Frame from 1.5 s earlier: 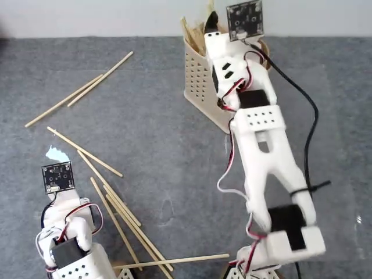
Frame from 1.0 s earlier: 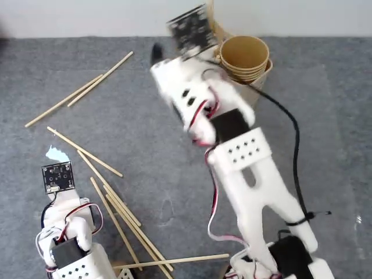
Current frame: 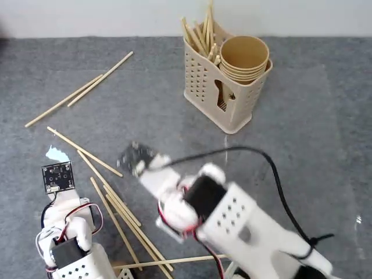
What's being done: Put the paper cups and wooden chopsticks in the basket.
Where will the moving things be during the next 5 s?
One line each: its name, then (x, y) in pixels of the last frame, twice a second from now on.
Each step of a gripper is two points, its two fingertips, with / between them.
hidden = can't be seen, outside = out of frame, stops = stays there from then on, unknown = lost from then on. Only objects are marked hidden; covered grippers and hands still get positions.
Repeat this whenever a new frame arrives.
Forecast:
wooden chopstick: (85, 152) (85, 152) (85, 152) (85, 152) (85, 152) (85, 152) (86, 150) (93, 142) (97, 136) stops
wooden chopstick: (109, 188) (109, 188) (109, 188) (109, 188) (109, 188) (109, 188) (111, 185) (122, 171) (127, 163) (124, 166) (122, 169)
wooden chopstick: (116, 224) (116, 224) (116, 224) (116, 224) (116, 224) (114, 226) (104, 235) stops
wooden chopstick: (138, 228) (138, 228) (138, 228) (138, 228) (138, 228) (136, 231) (127, 236) (143, 195) (151, 174) (149, 182) (147, 189)
wooden chopstick: (140, 238) (140, 238) (140, 238) (140, 238) (140, 238) (137, 240) (131, 242) (150, 203) (154, 185) (137, 201) (120, 216)
wooden chopstick: (171, 262) (171, 262) (171, 262) (171, 262) (171, 262) (170, 263) (169, 263) (183, 229) (194, 207) (199, 200) (204, 193)
right gripper: (164, 219)/(179, 202) (162, 236)/(175, 219) (160, 253)/(171, 236) (158, 268)/(167, 251) (156, 270)/(164, 253) (149, 271)/(156, 256) (148, 257)/(152, 251) (163, 215)/(167, 210) (167, 191)/(174, 184) (156, 191)/(167, 179) (146, 191)/(160, 175)

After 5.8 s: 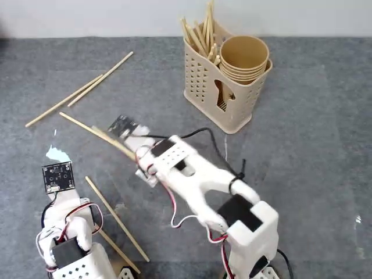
wooden chopstick: (134, 156) (130, 100) (178, 36) (206, 21) (208, 26) (204, 32) (202, 36) stops
wooden chopstick: (136, 158) (131, 102) (179, 37) (206, 23) (209, 27) (206, 33) (204, 37) stops
right gripper: (146, 167)/(151, 163) (145, 120)/(150, 116) (171, 20)/(177, 19) (200, 0)/(207, 0) (196, 22)/(209, 19) (184, 48)/(205, 43) (175, 95)/(198, 85) (171, 158)/(189, 144) (169, 169)/(185, 155) (166, 181)/(182, 166) (165, 188)/(178, 176)

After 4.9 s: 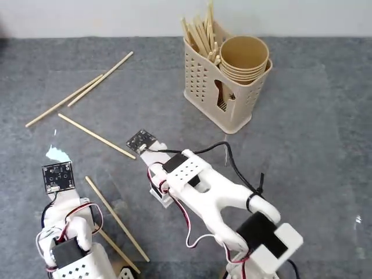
wooden chopstick: hidden (192, 209) hidden hidden hidden hidden hidden (205, 36) stops
left gripper: (63, 195)/(70, 194) (63, 195)/(70, 194) (63, 195)/(70, 194) (63, 195)/(70, 194) (64, 195)/(70, 193) (65, 194)/(72, 193) (67, 194)/(74, 193) (71, 193)/(78, 192) (62, 176)/(70, 175) (54, 156)/(62, 155) (53, 129)/(66, 136)
right gripper: (164, 189)/(179, 176) (166, 183)/(173, 176) (166, 131)/(171, 128) (165, 49)/(172, 48) (169, 13)/(179, 11) (180, 46)/(195, 40) (191, 80)/(212, 69) (209, 121)/(230, 111) (234, 165)/(251, 159) (245, 182)/(256, 179) (250, 184)/(258, 183)

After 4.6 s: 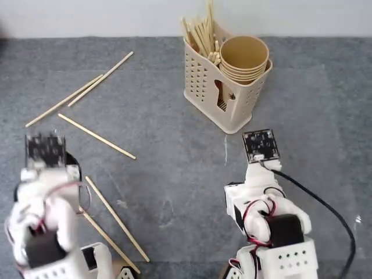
wooden chopstick: (64, 101) (64, 101) (64, 101) (64, 101) (64, 101) (65, 102) (69, 107) (70, 108) (72, 110) (75, 113) (81, 119)
wooden chopstick: (101, 79) (101, 79) (101, 79) (101, 79) (101, 79) (102, 80) (107, 85) (120, 94) (120, 94) (122, 95) (126, 97)
left gripper: (52, 152)/(60, 151) (53, 123)/(68, 132) (57, 103)/(75, 116) (64, 99)/(81, 111) (65, 101)/(79, 109) (64, 102)/(73, 107) (73, 106)/(80, 112) (87, 109)/(95, 117) (77, 108)/(84, 115) (77, 108)/(84, 115) (91, 110)/(98, 118)

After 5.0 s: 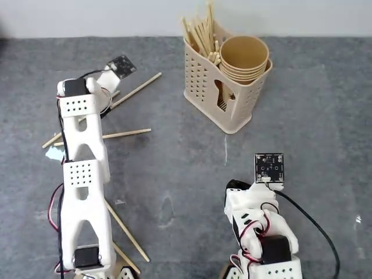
wooden chopstick: (81, 119) (83, 121) (88, 127) (92, 129) (98, 130) (101, 131) (101, 131) (104, 133) (114, 142) stops
wooden chopstick: (126, 97) (125, 97) (126, 99) (130, 102) (135, 106) (136, 107) (136, 108) (138, 110) (147, 117) stops
wooden chopstick: (103, 137) (103, 137) (103, 138) (102, 137) (102, 139) (104, 141) (105, 145) (107, 147) (115, 154) stops
left gripper: (92, 110)/(99, 118) (84, 108)/(92, 113) (96, 114)/(104, 120) (103, 115)/(110, 122) (111, 116)/(117, 123) (107, 112)/(113, 118) (99, 106)/(105, 112) (108, 119)/(114, 124) (116, 120)/(123, 127) (117, 123)/(131, 137) (117, 125)/(138, 146)

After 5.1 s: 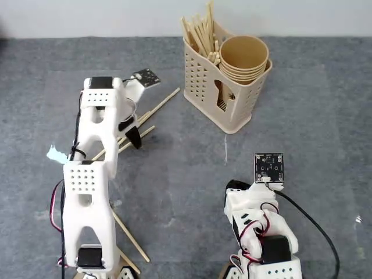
wooden chopstick: (114, 142) (114, 142) (108, 139) (108, 138) (93, 121) (83, 109) stops
wooden chopstick: (147, 117) (146, 117) (141, 117) (141, 116) (140, 113) stops
wooden chopstick: (115, 154) (113, 152) (106, 147) (106, 147) (95, 141) (84, 126) (111, 95) (157, 56) (197, 27) (201, 34) (201, 35)
left gripper: (117, 126)/(139, 148) (121, 125)/(138, 139) (126, 125)/(131, 131) (125, 125)/(131, 130) (118, 119)/(123, 124) (109, 104)/(114, 109) (124, 72)/(129, 76) (154, 32)/(159, 34) (178, 0)/(185, 0) (168, 0)/(183, 0) (163, 0)/(179, 0)

